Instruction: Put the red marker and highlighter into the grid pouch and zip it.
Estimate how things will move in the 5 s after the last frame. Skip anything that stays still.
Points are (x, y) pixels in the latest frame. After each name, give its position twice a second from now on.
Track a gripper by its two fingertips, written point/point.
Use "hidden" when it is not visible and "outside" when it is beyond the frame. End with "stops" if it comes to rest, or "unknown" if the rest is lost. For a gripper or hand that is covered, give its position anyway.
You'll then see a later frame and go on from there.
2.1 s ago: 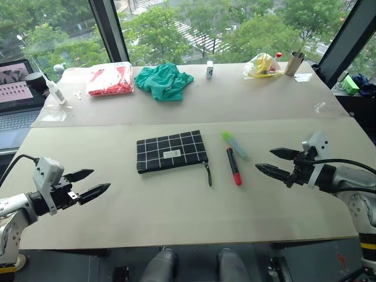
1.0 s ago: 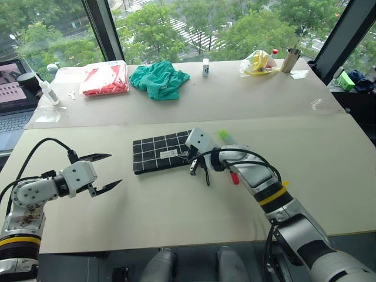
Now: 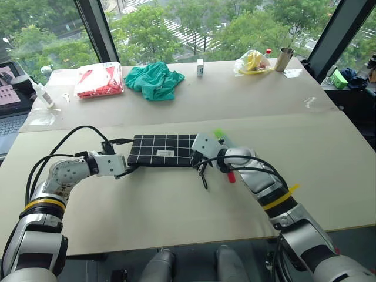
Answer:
black grid pouch: (165, 150) (166, 150) (166, 150) (165, 150) (164, 148) (164, 141) (165, 139) (167, 139) (168, 140) (170, 140) (172, 139)
left gripper: (135, 140)/(141, 164) (137, 137)/(143, 161) (137, 149)/(141, 163) (136, 159)/(140, 166) (137, 166)/(140, 168) (141, 161)/(144, 163) (143, 161)/(145, 163) (146, 160)/(147, 163) (146, 160)/(148, 162) (147, 159)/(149, 161) (148, 157)/(150, 160)
right gripper: (193, 154)/(191, 160) (194, 159)/(192, 164) (207, 151)/(201, 159) (224, 142)/(213, 153) (231, 137)/(217, 151) (209, 148)/(194, 160) (200, 141)/(191, 149) (192, 144)/(189, 148) (184, 150)/(182, 152) (163, 157)/(162, 159) (164, 155)/(160, 160)

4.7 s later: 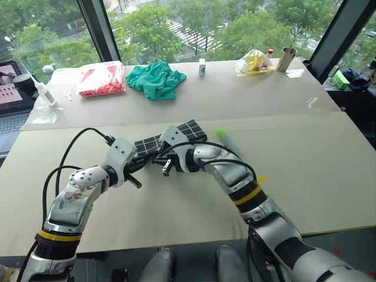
green highlighter: (229, 142) (230, 142) (230, 142) (229, 142) (229, 142) (230, 143) (230, 143) (212, 150) (202, 149) (206, 149) (208, 150)
right gripper: (154, 159)/(152, 161) (170, 153)/(165, 159) (213, 135)/(204, 142) (233, 127)/(225, 134) (230, 131)/(224, 137) (230, 135)/(224, 140) (229, 137)/(224, 142) (210, 144)/(206, 153) (200, 144)/(197, 154) (203, 145)/(201, 153) (205, 146)/(203, 154)

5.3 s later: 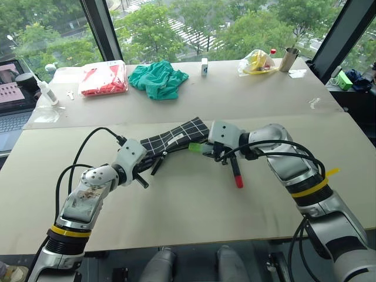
black grid pouch: (177, 139) (172, 137) (173, 137) (172, 136) (169, 133) (173, 141) (178, 143) (185, 147) (183, 152) (179, 145) (179, 145)
green highlighter: (207, 149) (202, 143) (200, 143) (198, 137) (175, 143) hidden hidden hidden hidden hidden hidden
black marker with red cap: (236, 169) (234, 168) (235, 168) (235, 168) (235, 168) (233, 168) (234, 168) (234, 168) (233, 168) (230, 169) (201, 170)
left gripper: (154, 157)/(156, 160) (153, 159)/(154, 162) (154, 160)/(155, 162) (154, 161)/(156, 163) (154, 162)/(156, 164) (154, 165)/(156, 167) (157, 160)/(159, 163) (163, 153)/(164, 156) (154, 155)/(155, 157) (153, 154)/(154, 157) (154, 157)/(155, 160)
right gripper: (204, 145)/(202, 154) (201, 140)/(199, 147) (199, 140)/(196, 148) (194, 134)/(191, 143) (168, 141)/(166, 147) (173, 143)/(171, 150) (174, 141)/(172, 152) (178, 139)/(177, 155) (222, 106)/(213, 130) (251, 147)/(240, 164) (247, 145)/(233, 159)

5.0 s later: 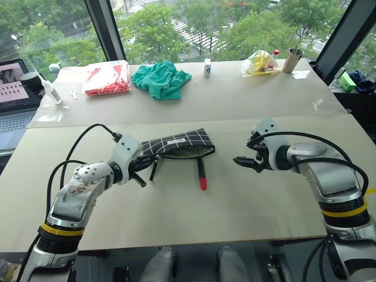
black grid pouch: (179, 145) (179, 144) (178, 143) (170, 139) (161, 138) (165, 140) (169, 142) (172, 138) (174, 138) (175, 141) (174, 137)
black marker with red cap: (201, 170) (191, 171) (187, 172) (184, 172) (191, 170) (202, 158) (187, 134) (187, 149) (192, 143) hidden hidden
left gripper: (154, 157)/(155, 160) (153, 155)/(155, 158) (153, 153)/(154, 156) (145, 150)/(146, 153) (136, 149)/(137, 152) (138, 148)/(139, 151) (144, 152)/(145, 155) (148, 151)/(150, 154) stops
right gripper: (247, 145)/(233, 159) (227, 149)/(213, 162) (204, 155)/(192, 165) (189, 159)/(177, 167) (189, 161)/(180, 166) (194, 150)/(190, 155) (178, 130)/(176, 135) (178, 146)/(177, 151) (176, 140)/(175, 146) (164, 142)/(163, 150) (178, 126)/(173, 147)

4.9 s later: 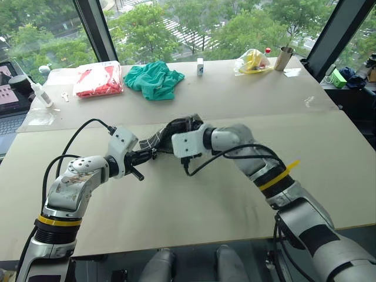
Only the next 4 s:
black grid pouch: (173, 136) (179, 142) (186, 143) (192, 138) (190, 142) (188, 147) (188, 147) (187, 146) (184, 157)
left gripper: (151, 152)/(152, 155) (152, 153)/(153, 156) (159, 152)/(160, 155) (164, 151)/(166, 154) (163, 153)/(164, 156) (161, 155)/(161, 158) (159, 155)/(160, 158) (158, 154)/(161, 159) (156, 159)/(168, 173)
right gripper: (170, 128)/(166, 148) (209, 119)/(199, 145) (193, 164)/(182, 183) (164, 159)/(152, 171) (179, 161)/(172, 170) (193, 164)/(191, 168) (236, 157)/(233, 161) (249, 149)/(241, 162) (270, 155)/(263, 168)

